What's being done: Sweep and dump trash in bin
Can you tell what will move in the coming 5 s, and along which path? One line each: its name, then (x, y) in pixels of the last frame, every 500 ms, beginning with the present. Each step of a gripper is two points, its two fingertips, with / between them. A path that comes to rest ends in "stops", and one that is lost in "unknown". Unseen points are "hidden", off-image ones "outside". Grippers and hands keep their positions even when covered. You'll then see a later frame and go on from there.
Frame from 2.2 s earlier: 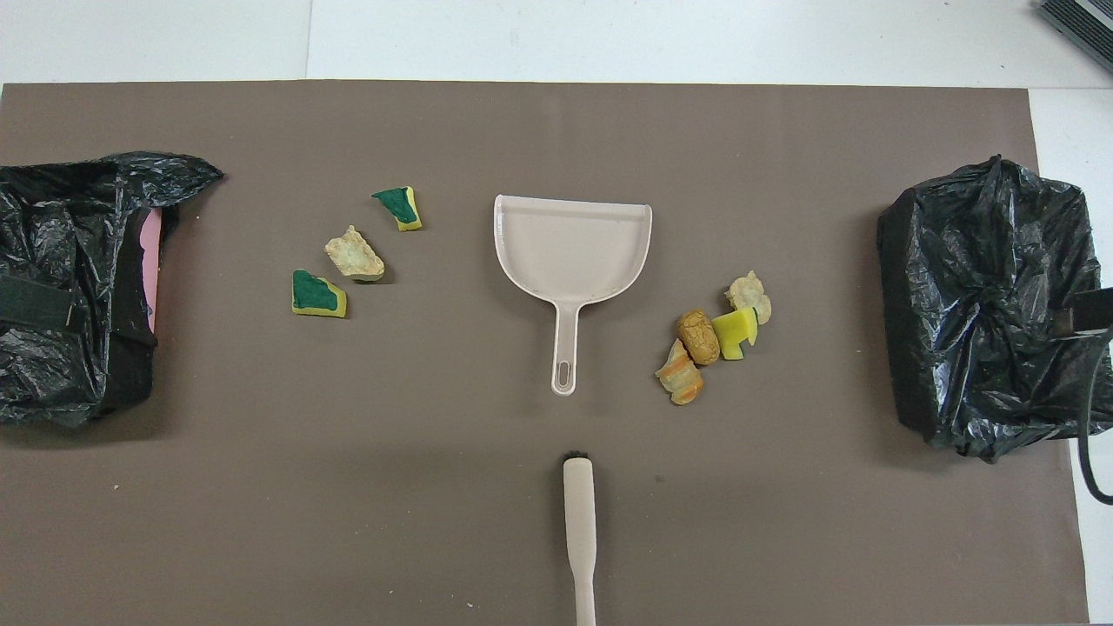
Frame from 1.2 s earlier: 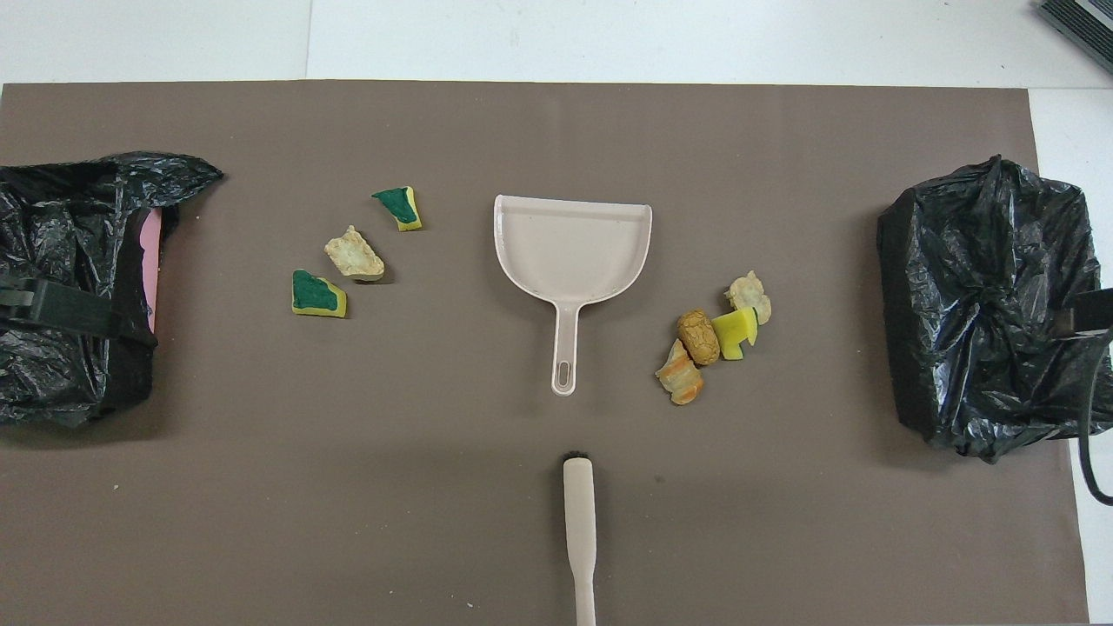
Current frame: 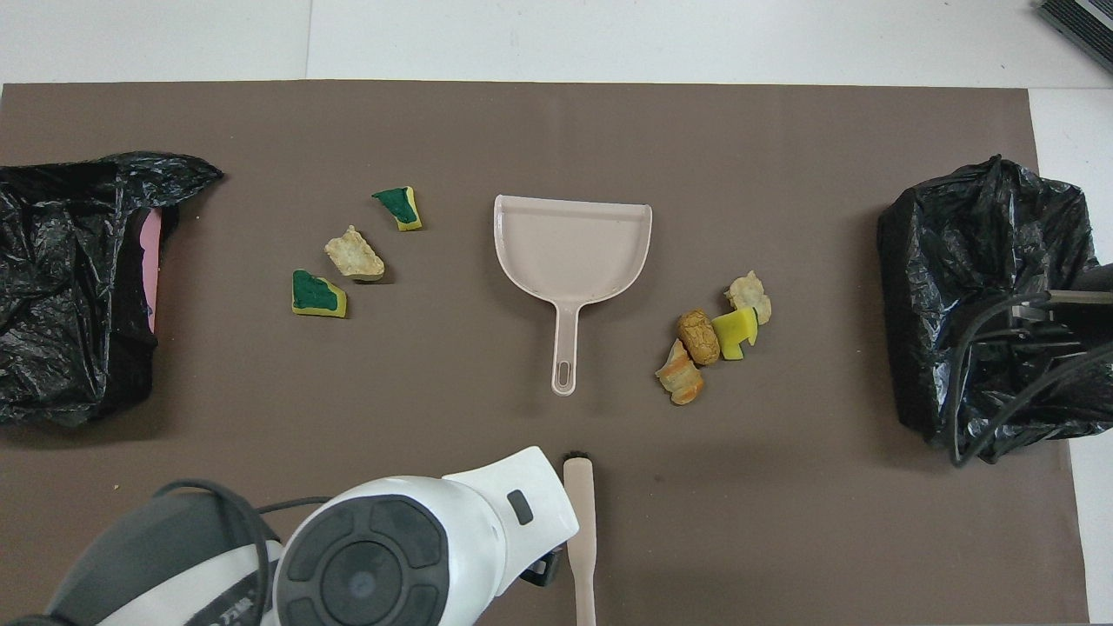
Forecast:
pale pink dustpan: (570, 268) (570, 268) (570, 268) (570, 268) (570, 268) (570, 268) (570, 268) (551, 272) (543, 284) (552, 300) (535, 321)
beige hand brush: (581, 550) (581, 550) (581, 550) (581, 550) (564, 547) (483, 514) (380, 452) (310, 390) (272, 345) (248, 311) (262, 299)
robot's left gripper: (549, 554)/(468, 528) (616, 563)/(545, 551) (628, 617)/(560, 614) (623, 623)/(567, 621) (586, 603)/(567, 604) (487, 569)/(467, 569) (386, 499)/(365, 498) (302, 428)/(282, 428) (274, 373)/(254, 373) (239, 328)/(220, 329) (254, 311)/(236, 309)
robot's right gripper: (1014, 333)/(923, 325) (858, 307)/(782, 295) (735, 315)/(664, 297) (643, 329)/(577, 315) (613, 330)/(548, 317) (605, 334)/(540, 327) (592, 339)/(546, 335) (578, 348)/(557, 349) (621, 328)/(604, 342) (645, 341)/(638, 362) (601, 365)/(594, 386)

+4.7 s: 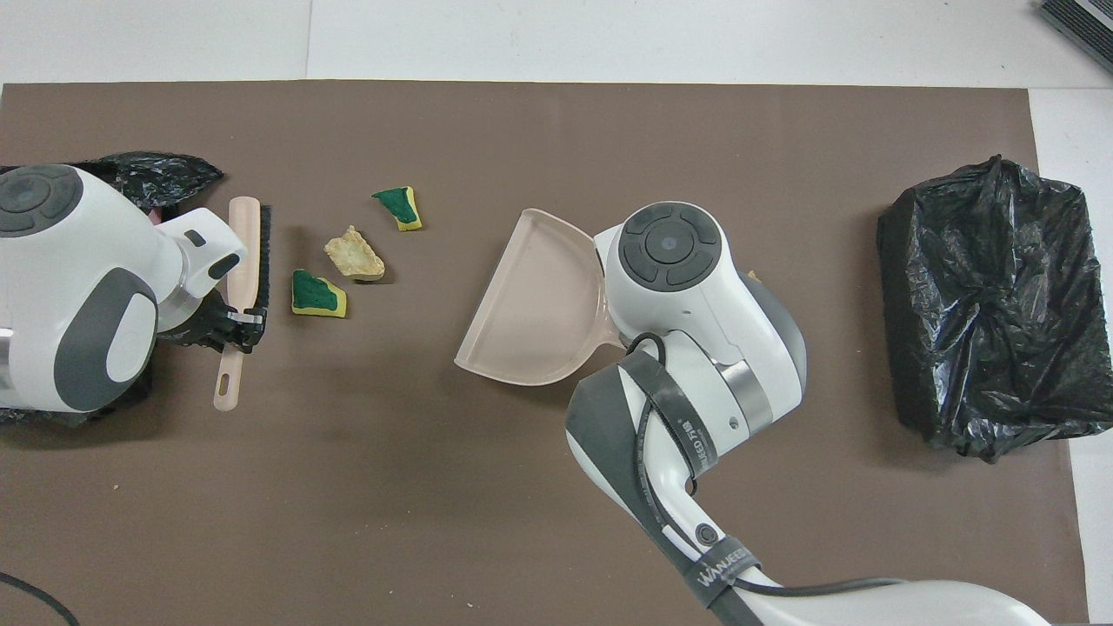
pale pink dustpan: (555, 306) (525, 329) (506, 344) stops
beige hand brush: (240, 299) (274, 299) (310, 308) (434, 382) (422, 353) (378, 294) (299, 195) (325, 214) (380, 297) (390, 346) (363, 374)
small green and yellow sponge piece: (400, 207) (400, 207) (400, 207) (400, 207) (400, 207) (400, 207) (400, 207) (411, 218) (458, 292) (471, 331) (453, 328)
larger green and yellow sponge piece: (318, 296) (331, 307) (352, 326) (442, 386) (435, 383) (430, 381) (430, 381) (430, 381) (433, 383) (442, 387) (461, 389)
beige ridged bread chunk: (355, 256) (356, 256) (374, 261) (511, 335) (509, 321) (508, 311) (510, 311) (510, 311) (515, 315) stops
robot's left gripper: (242, 312)/(223, 313) (260, 313)/(243, 311) (320, 362)/(303, 356) (440, 418)/(425, 409) (384, 367)/(368, 359) (276, 277)/(260, 267) (270, 234)/(257, 222) (278, 239)/(267, 225) (330, 326)/(323, 310) (356, 387)/(345, 373) (332, 423)/(315, 412)
robot's right gripper: (626, 350)/(619, 371) (596, 369)/(588, 390) stops

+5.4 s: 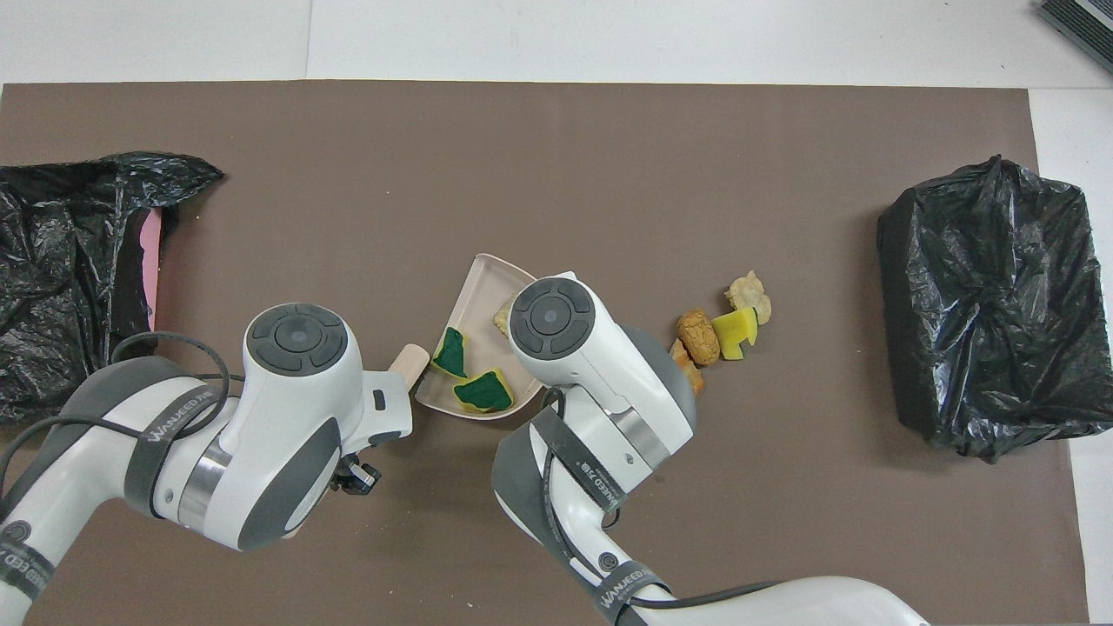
pale pink dustpan: (506, 344) (506, 344) (506, 344) (507, 343) (575, 319) (831, 283) (1034, 306) (1073, 316) (1101, 323) (1107, 333) (1013, 303)
beige hand brush: (355, 428) (393, 461) (351, 479) (335, 494) (369, 500) (473, 528) (511, 554) (521, 555) (532, 551) stops
small green and yellow sponge piece: (450, 353) (472, 377) (465, 385) (462, 385) (520, 361) (759, 331) (965, 364) (993, 377) (990, 389) stops
larger green and yellow sponge piece: (483, 391) (518, 374) (518, 374) (519, 373) (586, 352) (841, 325) (1042, 349) (1055, 357) (1002, 364) (969, 370) (969, 370)
beige ridged bread chunk: (520, 318) (520, 318) (520, 318) (521, 318) (591, 296) (848, 261) (1044, 281) (1056, 294) (1001, 311) (960, 317) hidden
robot's left gripper: (338, 478)/(322, 468) (369, 514)/(354, 502) (333, 531)/(318, 521) (322, 534)/(303, 529) (384, 548)/(364, 547) (494, 586)/(475, 586) (530, 620)/(512, 621) (548, 614)/(529, 615) (568, 557)/(504, 558) (468, 390)/(389, 381) (242, 303)/(145, 297)
robot's right gripper: (598, 368)/(589, 388) (598, 368)/(590, 388) (598, 368)/(589, 388) (600, 367)/(592, 387) (694, 316)/(682, 337) (961, 328)/(950, 353) outside outside outside outside outside

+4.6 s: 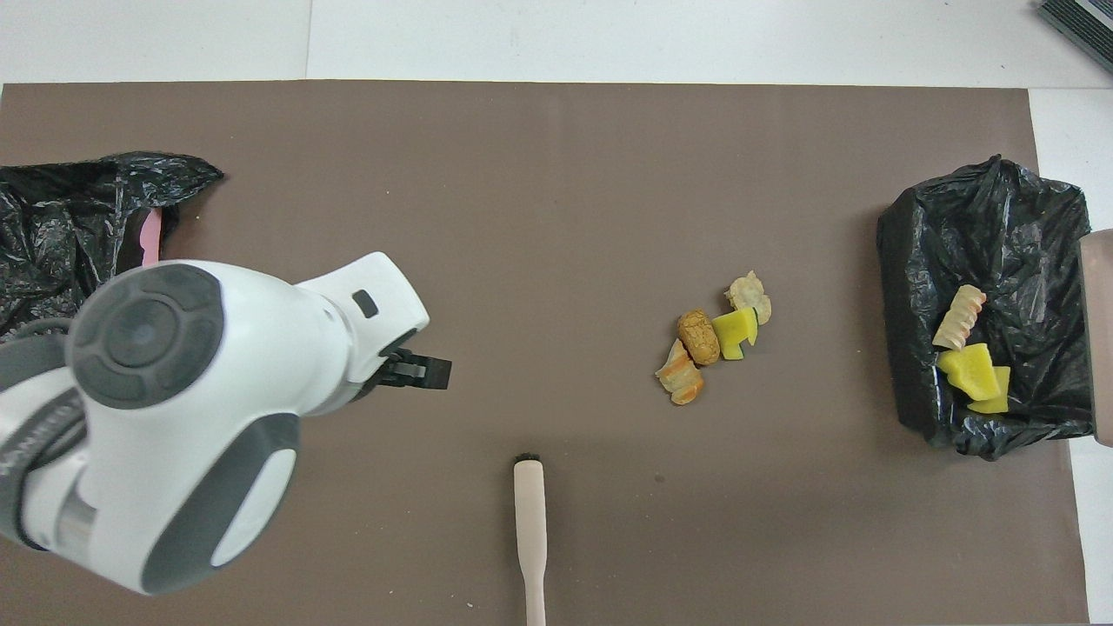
pale pink dustpan: (1106, 337) (989, 294) (811, 251) (641, 219) (587, 212) (554, 214) (540, 226) stops
robot's left gripper: (431, 369)/(350, 357) (186, 295)/(86, 288) (105, 287)/(5, 274) (74, 267)/outside (58, 268)/outside (58, 277)/outside (63, 290)/outside (94, 270)/outside (324, 226)/(234, 209) (492, 269)/(417, 254) (544, 275)/(477, 263)
robot's right gripper: outside outside (843, 354)/(813, 360) (647, 299)/(622, 298) (577, 297)/(555, 295) (548, 300)/(524, 298) (597, 352)/(521, 349) (567, 587)/(488, 601) (574, 619)/outside outside (559, 612)/(540, 614)

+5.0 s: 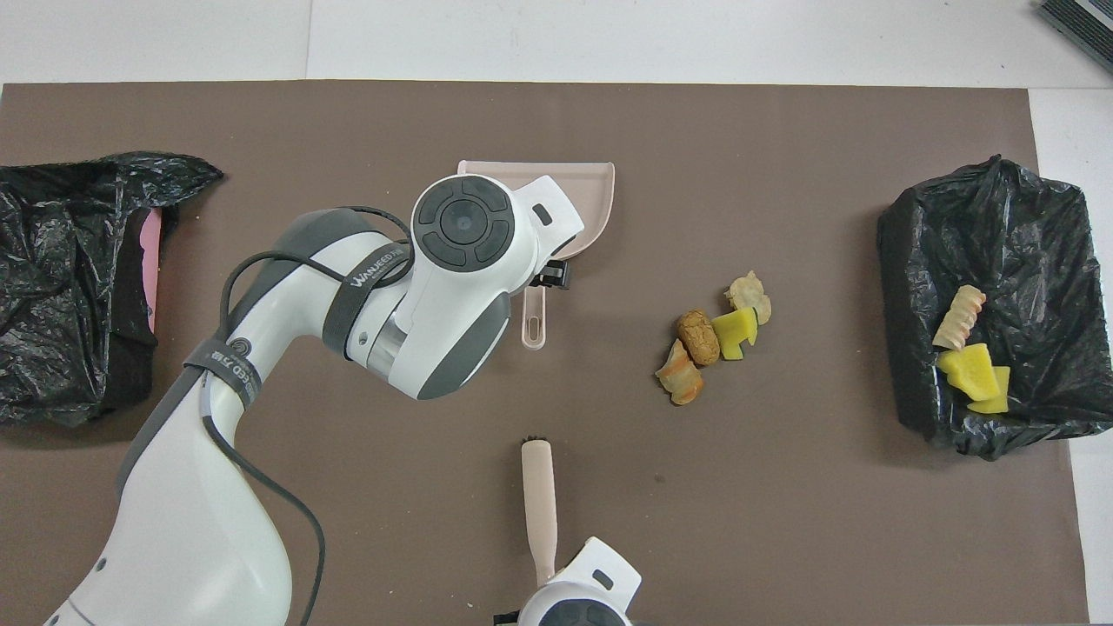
pale pink dustpan: (536, 231) (536, 231) (536, 231) (536, 231) (528, 227) (501, 247) (476, 287) (494, 327) (504, 343) (505, 350) (506, 363)
beige hand brush: (543, 543) (666, 508) (828, 413) (822, 336) (766, 358) (809, 377) (799, 406) (748, 402) (688, 401) (624, 405) (657, 428)
pale cream bread chunk: (749, 297) (749, 297) (749, 297) (748, 298) (706, 314) (690, 318) (685, 320) (681, 320) (634, 319) (570, 317) (539, 323)
yellow sponge piece: (736, 332) (736, 332) (736, 332) (734, 333) (700, 352) (685, 355) (680, 356) (679, 356) (622, 352) (545, 346) (504, 344)
brown oval nugget: (699, 337) (699, 337) (699, 337) (698, 338) (672, 349) (656, 356) (650, 358) (650, 358) (606, 370) (545, 387) (501, 403)
orange-crusted bread chunk: (680, 374) (680, 374) (680, 374) (679, 374) (665, 389) (657, 398) (654, 402) (654, 402) (641, 408) (624, 416) (619, 424)
robot's left gripper: (545, 275)/(478, 264) (561, 279)/(499, 272) (559, 280)/(498, 274) (546, 284)/(510, 280) (525, 282)/(504, 278) (450, 298)/(432, 283) (404, 323)/(395, 303) (418, 350)/(415, 328) (444, 361)/(442, 340) (440, 369)/(438, 348) (427, 371)/(427, 349)
robot's right gripper: (564, 611)/(545, 613) (706, 574)/(685, 576) (873, 456)/(852, 463) (864, 378)/(846, 387) (777, 409)/(761, 416) (849, 413)/(830, 418) (834, 467)/(814, 471) (774, 448)/(757, 453) (690, 453)/(673, 457) (560, 464)/(543, 467) (688, 498)/(667, 499)

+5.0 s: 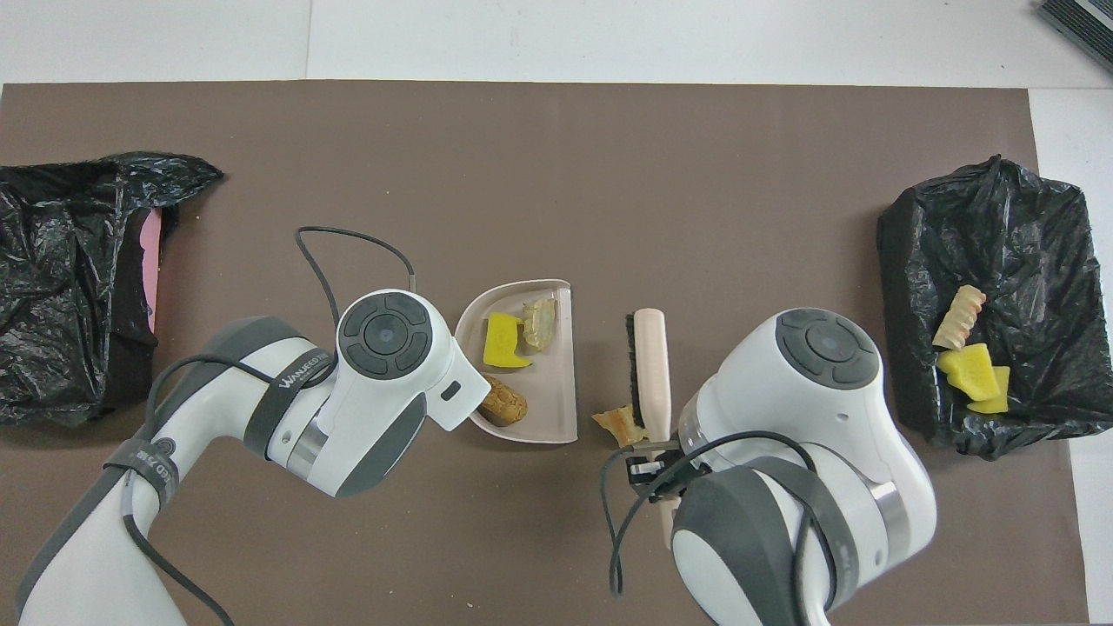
pale pink dustpan: (506, 362) (504, 383) (503, 393) (492, 390) (453, 383) (358, 359) (239, 318) (158, 304) (89, 298) (21, 293) hidden
beige hand brush: (657, 426) (656, 458) (601, 466) (588, 461) (623, 495) (584, 527) (576, 532) stops
pale cream bread chunk: (539, 322) (532, 342) (529, 351) (518, 347) (479, 341) (385, 315) (256, 270) hidden hidden hidden hidden
yellow sponge piece: (504, 343) (498, 362) (495, 370) (484, 366) (446, 360) (351, 337) (228, 301) hidden hidden hidden hidden
brown oval nugget: (501, 402) (497, 422) (489, 433) (474, 429) (431, 421) (334, 400) (224, 369) hidden hidden hidden hidden
orange-crusted bread chunk: (619, 424) (613, 424) (549, 422) (495, 415) (456, 407) (361, 383) (245, 345) hidden hidden hidden (50, 360)
robot's left gripper: (428, 371)/(428, 350) (424, 387)/(425, 365) (422, 397)/(423, 375) (412, 394)/(413, 373) (372, 385)/(374, 363) (269, 366)/(271, 343) (133, 351)/(130, 327) outside outside outside outside
robot's right gripper: (680, 493)/(660, 493) (707, 551)/(687, 552) (604, 524)/(586, 524) (566, 517)/(547, 518) (660, 579)/(639, 580) (599, 604)/(579, 605) (593, 599)/(574, 599) (594, 583)/(554, 583) (639, 466)/(570, 461) (758, 347)/(682, 337) (977, 293)/(885, 280)

